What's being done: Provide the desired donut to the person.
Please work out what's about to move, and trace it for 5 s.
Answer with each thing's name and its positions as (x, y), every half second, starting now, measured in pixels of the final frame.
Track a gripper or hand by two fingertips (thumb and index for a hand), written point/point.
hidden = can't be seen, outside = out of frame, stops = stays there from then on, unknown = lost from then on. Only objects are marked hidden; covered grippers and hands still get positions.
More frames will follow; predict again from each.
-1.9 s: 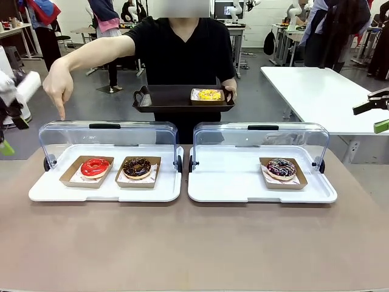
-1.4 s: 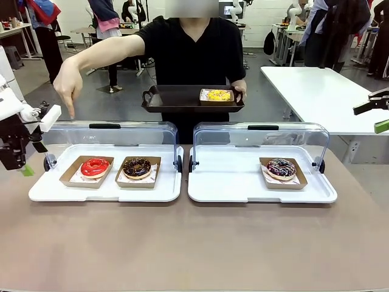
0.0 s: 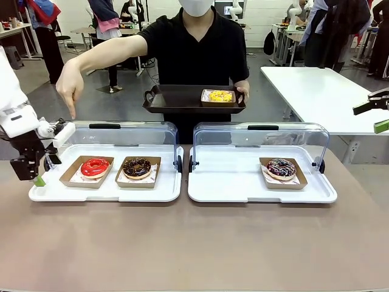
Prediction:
red glazed donut in a cardboard box: (88, 171) (88, 171) (88, 171) (88, 171) (88, 171) (88, 171) (89, 171) (88, 170) (69, 156) (50, 137) (48, 131)
hand on the left: (75, 102)/(74, 119) (76, 102)/(75, 119) (76, 102)/(75, 119) (77, 101)/(76, 119) (77, 100)/(76, 118) (82, 95)/(78, 107) (90, 88)/(83, 89) (109, 88)/(100, 82) (141, 94)/(136, 100) (148, 91)/(145, 102) (142, 90)/(139, 102)
robot's left gripper: (41, 187)/(57, 166) (54, 192)/(70, 173) (57, 193)/(72, 174) (59, 193)/(74, 175) (67, 187)/(70, 184) (68, 187)/(69, 186) (68, 186)/(69, 186) (68, 185)/(68, 185) (42, 168)/(42, 167) (13, 150)/(14, 150) (11, 147)/(11, 146)

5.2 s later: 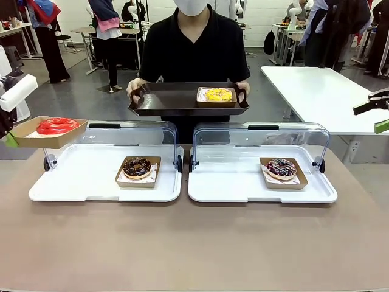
red glazed donut in a cardboard box: (49, 131) (49, 132) (49, 132) (58, 97) (102, 82) (124, 84) (138, 88) (153, 92) (153, 98) (153, 101) (150, 101)
yellow sprinkled donut in a cardboard box: (216, 97) (214, 109) (214, 109) (213, 109) (213, 107) (213, 107) (213, 106) (212, 105) (211, 105) stops
black serving tray with handles: (189, 100) (184, 110) (182, 111) (181, 110) (182, 109) (181, 108) (181, 108) (181, 107) (180, 108) (179, 107) (177, 107)
hand on the left: (139, 90)/(136, 102) (132, 96)/(129, 111) (130, 95)/(127, 112) (130, 94)/(126, 111) (130, 94)/(126, 110) (129, 93)/(125, 109) (129, 93)/(125, 109) (128, 92)/(125, 108) (128, 93)/(125, 108) (127, 93)/(123, 108) (124, 93)/(122, 109)
hand on the right: (239, 87)/(241, 100) (236, 95)/(240, 111) (236, 95)/(241, 112) (235, 94)/(240, 111) (236, 94)/(241, 110) (235, 93)/(240, 110) (235, 93)/(240, 109) (235, 92)/(239, 109) (234, 92)/(239, 109) (233, 93)/(238, 109) (231, 92)/(236, 108)
robot's left gripper: (13, 147)/(14, 146) (14, 147)/(14, 146) (14, 147)/(14, 146) (18, 116)/(19, 115) (71, 89)/(71, 88) (99, 83)/(99, 83) (120, 85)/(120, 84) (135, 97)/(135, 97) (132, 113)/(139, 102) (132, 112)/(141, 98) (131, 110)/(141, 96)

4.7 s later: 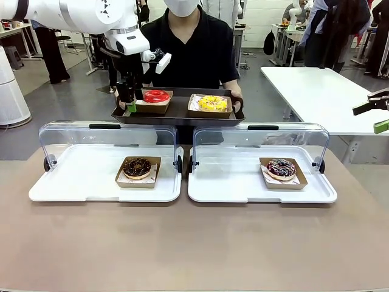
red glazed donut in a cardboard box: (152, 101) (149, 101) (147, 100) (153, 96) (192, 88) (235, 82) (270, 83) (299, 90) (323, 99) (334, 107) (336, 111)
yellow sprinkled donut in a cardboard box: (210, 105) (208, 104) (206, 103) (211, 99) (243, 84) (270, 74) (277, 72) (296, 78) (314, 87) (324, 94) (326, 97)
black serving tray with handles: (178, 107) (176, 107) (174, 106) (182, 102) (217, 89) (251, 82) (272, 80) (297, 86) (318, 95) (328, 103) (331, 106)
hand on the left: (126, 93)/(123, 108) (123, 93)/(121, 109) (122, 92)/(119, 108) (131, 87)/(128, 102) (166, 84)/(170, 97) (215, 83)/(219, 94) (261, 87)/(263, 94) (298, 96)/(300, 101) (326, 105)/(329, 111) (338, 113)/(340, 119) (337, 115)/(341, 121)
hand on the right: (232, 93)/(237, 109) (230, 92)/(235, 108) (229, 91)/(233, 106) (232, 89)/(236, 103) (250, 74)/(255, 80) (262, 65)/(264, 69) (258, 64)/(264, 65) (273, 70)/(279, 71) (290, 80)/(296, 80) (301, 87)/(306, 89) (303, 89)/(308, 92)
robot's left gripper: (133, 112)/(140, 101) (130, 108)/(140, 94) (125, 106)/(136, 93) (75, 100)/(96, 84) (27, 114)/(51, 93) (28, 118)/(51, 98) (27, 116)/(51, 96) (33, 93)/(46, 76) outside/(18, 102) outside/(6, 90) outside/(7, 90)

